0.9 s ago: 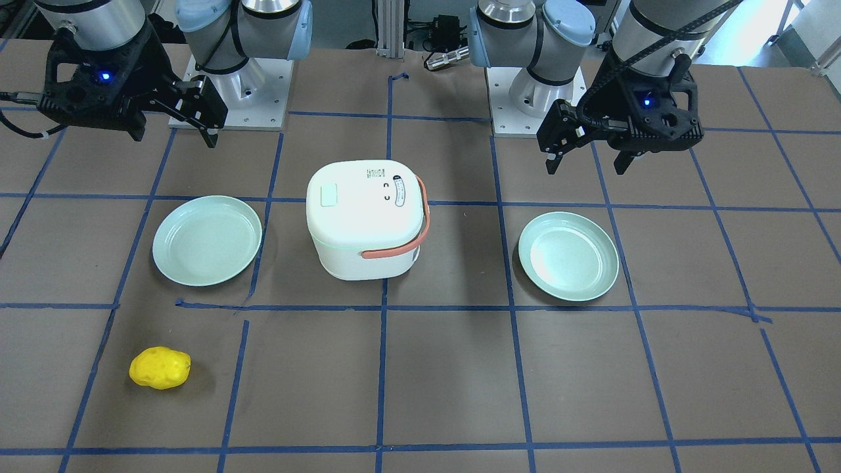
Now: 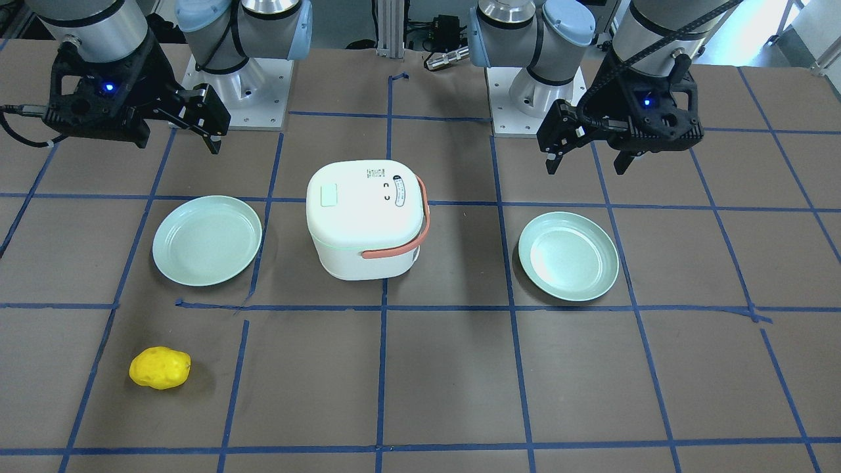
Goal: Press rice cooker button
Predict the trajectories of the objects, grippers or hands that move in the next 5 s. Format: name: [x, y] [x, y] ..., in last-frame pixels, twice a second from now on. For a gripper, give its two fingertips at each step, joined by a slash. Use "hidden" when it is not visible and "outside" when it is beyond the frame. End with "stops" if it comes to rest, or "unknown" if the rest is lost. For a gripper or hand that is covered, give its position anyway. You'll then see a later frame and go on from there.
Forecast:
robot's right gripper: [213, 146]/[144, 137] [213, 144]/[142, 136] [216, 146]/[148, 137] [232, 155]/[192, 149] [265, 158]/[265, 158] [296, 173]/[296, 173] [311, 183]/[311, 183] [319, 188]/[319, 188] stops

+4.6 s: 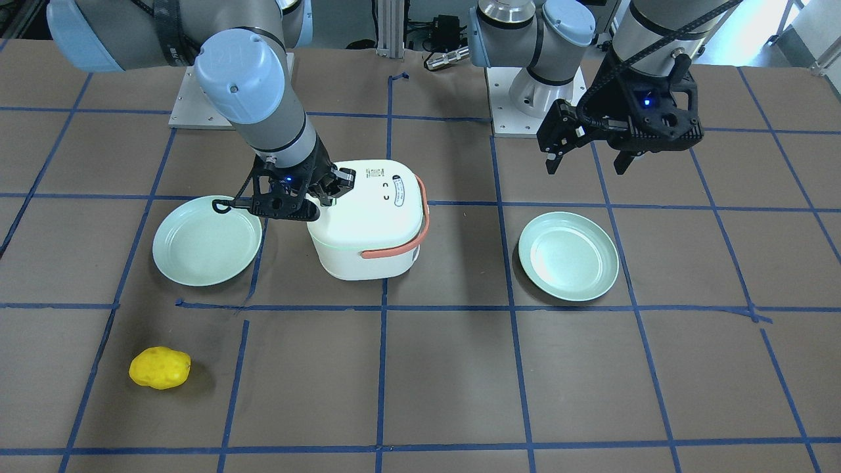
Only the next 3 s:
robot's right gripper: [321, 190]/[321, 190] [321, 191]/[320, 191] [322, 196]/[296, 191] [302, 201]/[242, 187] [267, 197]/[203, 186] [242, 166]/[175, 157] [240, 160]/[174, 151]

